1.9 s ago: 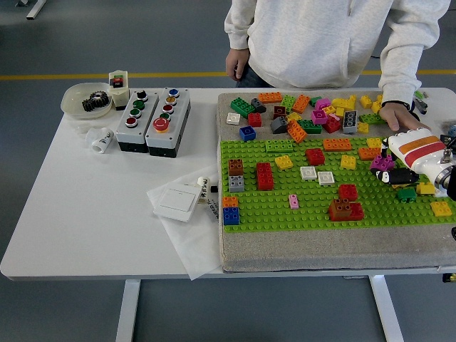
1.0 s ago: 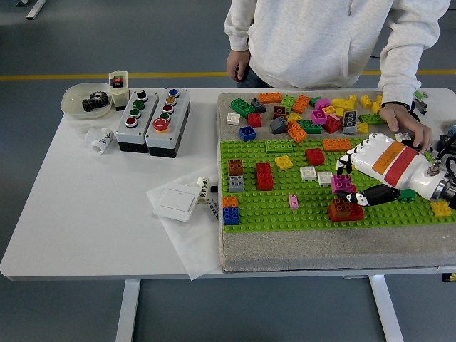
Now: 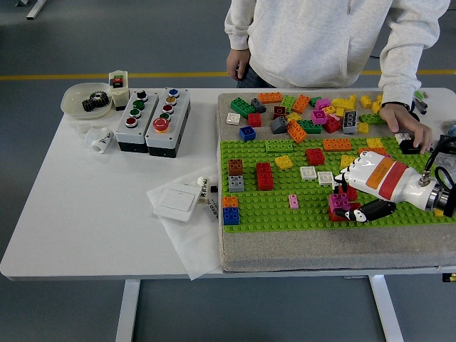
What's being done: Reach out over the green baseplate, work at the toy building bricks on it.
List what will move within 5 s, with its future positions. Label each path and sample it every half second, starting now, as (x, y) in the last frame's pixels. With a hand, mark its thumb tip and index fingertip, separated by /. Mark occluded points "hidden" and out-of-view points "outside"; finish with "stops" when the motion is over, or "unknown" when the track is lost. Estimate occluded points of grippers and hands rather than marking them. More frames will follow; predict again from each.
magenta square toy brick: (339, 202) (343, 201) (344, 202) (345, 202) (345, 202) (344, 202) (344, 202) (348, 202) (365, 218) (371, 224) (371, 224)
white and black robot hand: (334, 211)/(336, 192) (339, 209)/(341, 191) (340, 211)/(342, 192) (341, 211)/(342, 192) (340, 211)/(342, 192) (340, 212)/(343, 192) (345, 213)/(345, 192) (350, 214)/(345, 191) (352, 219)/(342, 187) (359, 211)/(348, 176) (369, 180)/(368, 143)

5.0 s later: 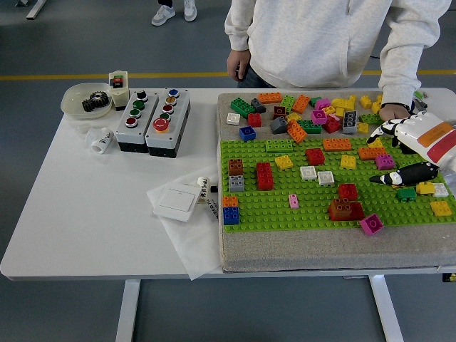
magenta square toy brick: (371, 224) (371, 224) (371, 224) (371, 224) (371, 224) (371, 224) (371, 224) (371, 224) (373, 224) (378, 221) (383, 208)
white and black robot hand: (369, 180)/(368, 143) (400, 128)/(411, 109) (428, 118)/(439, 106) (387, 190)/(398, 170) (373, 224)/(384, 195) (363, 234)/(375, 205) (358, 237)/(370, 209) (356, 236)/(369, 212) (361, 232)/(373, 212) (364, 226)/(377, 210) (369, 213)/(383, 196)
human hand on the left: (240, 79)/(237, 81) (240, 79)/(237, 81) (235, 77)/(231, 79) (221, 76)/(217, 77) (210, 77)/(208, 79) (218, 73)/(216, 75) (222, 69)/(221, 72) (225, 68)/(224, 71) (226, 68)/(224, 71) stops
human hand on the right: (394, 132)/(415, 146) (394, 132)/(415, 146) (393, 131)/(415, 146) (387, 127)/(410, 145) (367, 122)/(386, 135) (339, 132)/(354, 150) (331, 136)/(346, 153) (328, 136)/(345, 155) stops

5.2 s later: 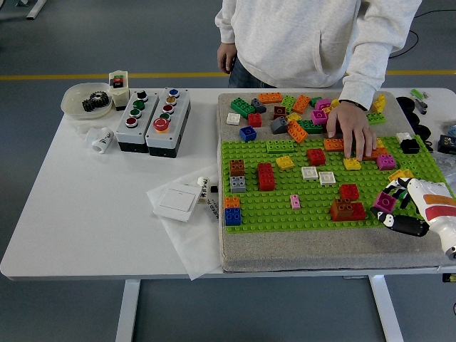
magenta square toy brick: (385, 203) (385, 164) (380, 145) (373, 137) (351, 151) (324, 173) stops
white and black robot hand: (370, 208)/(385, 191) (371, 169)/(388, 154) (370, 143)/(385, 137) (367, 129)/(378, 133) (370, 120)/(372, 131) (375, 108)/(369, 123) (366, 121)/(368, 125) (361, 169)/(375, 145) (395, 170)/(400, 145) (407, 183)/(417, 164) (400, 180)/(406, 162)
human hand on the left: (228, 71)/(227, 73) (229, 71)/(227, 73) (230, 71)/(228, 73) (225, 67)/(223, 70) (196, 50)/(200, 59) (155, 45)/(159, 57) (141, 63)/(135, 68) outside (25, 24)/(19, 36) outside outside
human hand on the right: (331, 137)/(348, 157) (331, 137)/(348, 157) (331, 137)/(348, 156) (328, 128)/(348, 150) (323, 115)/(347, 140) outside outside outside outside outside outside

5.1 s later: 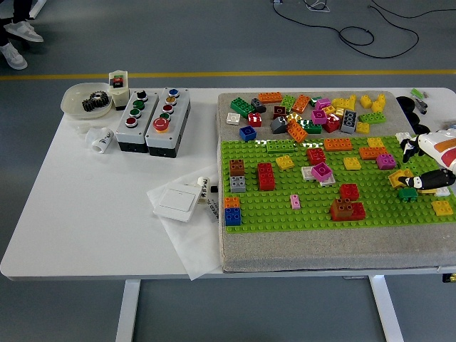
magenta square toy brick: (321, 172) (321, 172) (321, 172) (321, 172) (322, 171) (326, 169) (329, 165) stops
white and black robot hand: (398, 179)/(404, 162) (353, 177)/(356, 159) (319, 179)/(321, 161) (315, 184)/(317, 165) (320, 186)/(326, 166) (323, 188)/(332, 165) (329, 187)/(338, 164) (329, 180)/(338, 156) (313, 179)/(320, 152) (305, 191)/(310, 159) (312, 199)/(317, 166)

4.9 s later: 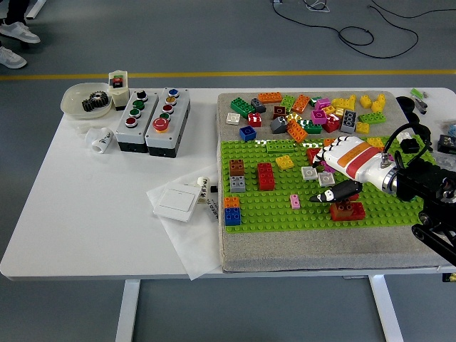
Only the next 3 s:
magenta square toy brick: (330, 165) (336, 167) (342, 171) (344, 174) stops
white and black robot hand: (309, 199)/(314, 167) (322, 197)/(330, 165) (335, 184)/(344, 155) (339, 174)/(351, 148) (333, 181)/(343, 158) (334, 184)/(343, 163) (335, 183)/(347, 165)

